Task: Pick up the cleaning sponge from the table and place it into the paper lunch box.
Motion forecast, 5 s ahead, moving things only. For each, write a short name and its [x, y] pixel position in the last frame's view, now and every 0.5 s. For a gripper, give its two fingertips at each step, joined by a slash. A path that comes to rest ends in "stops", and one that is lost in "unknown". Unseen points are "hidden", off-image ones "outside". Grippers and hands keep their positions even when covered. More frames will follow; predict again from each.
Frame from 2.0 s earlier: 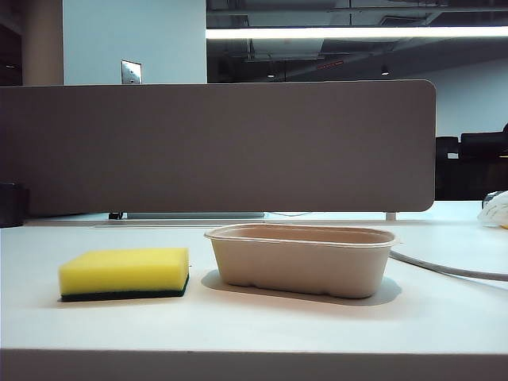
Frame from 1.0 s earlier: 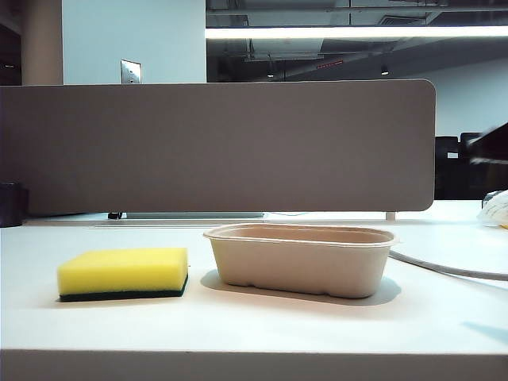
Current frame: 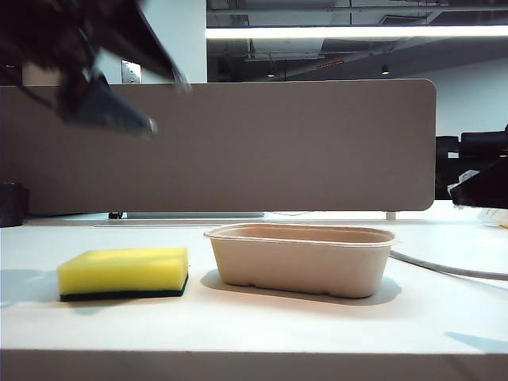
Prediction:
yellow and green cleaning sponge: [124, 274] [124, 274] [124, 272] [122, 268] [197, 210] [276, 148] [306, 174] [310, 234] stops
robot's left gripper: [140, 115]/[172, 71] [115, 241]/[143, 258] [114, 264]/[141, 288] [123, 269]/[125, 271] [126, 195]/[128, 196] [271, 123]/[273, 123] [283, 161]/[300, 170] [260, 134]/[285, 151] outside outside outside

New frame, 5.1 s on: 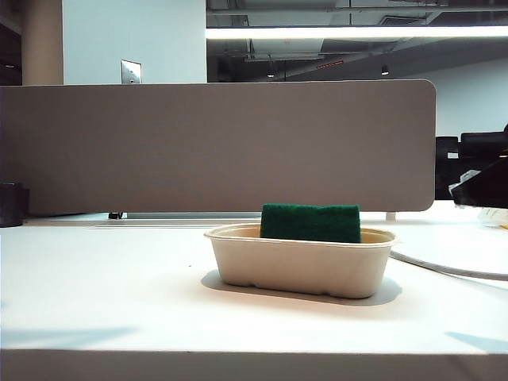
robot's right gripper: [454, 198]/[454, 198] [454, 196]/[454, 196] [454, 196]/[454, 196] [454, 196]/[454, 196] [454, 196]/[454, 196] [454, 195]/[454, 195] [454, 195]/[454, 195] [454, 195]/[454, 195] [454, 195]/[454, 195] outside outside

